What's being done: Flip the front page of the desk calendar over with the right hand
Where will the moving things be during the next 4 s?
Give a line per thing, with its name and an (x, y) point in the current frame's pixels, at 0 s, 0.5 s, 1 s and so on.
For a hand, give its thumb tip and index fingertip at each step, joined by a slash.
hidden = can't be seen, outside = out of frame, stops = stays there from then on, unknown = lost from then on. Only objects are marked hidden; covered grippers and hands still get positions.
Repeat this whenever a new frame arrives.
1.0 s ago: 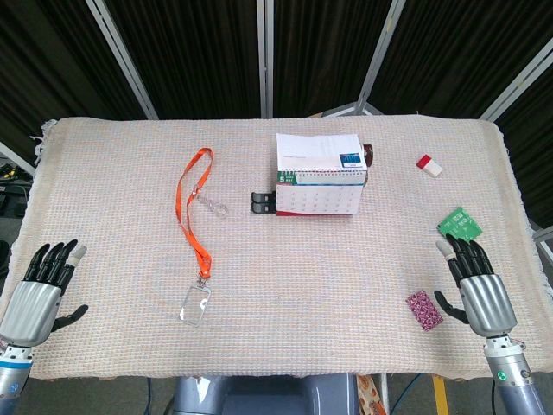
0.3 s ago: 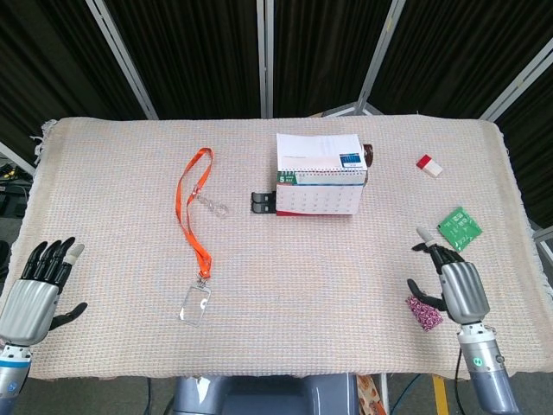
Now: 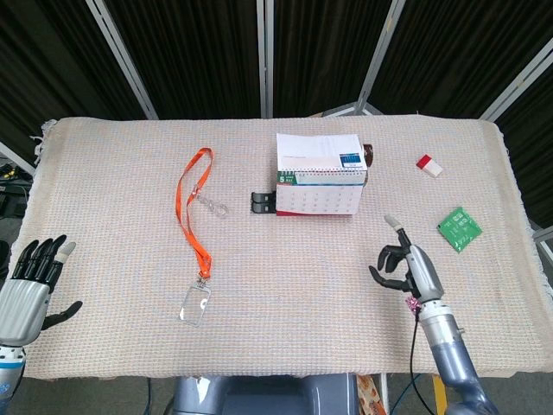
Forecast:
white desk calendar: (320, 176) (320, 176) (320, 176) (317, 173) (311, 172) (305, 175) (305, 173) (306, 168) (304, 175)
black stapler: (267, 203) (267, 203) (267, 203) (265, 201) (259, 197) (254, 193) stops
right robot hand: (371, 267)/(386, 217) (334, 252)/(352, 219) (327, 242)/(347, 213) (322, 232)/(341, 205) (309, 225)/(325, 200) (294, 216)/(304, 191) (300, 198)/(304, 172) (329, 183)/(337, 144) (343, 183)/(358, 133)

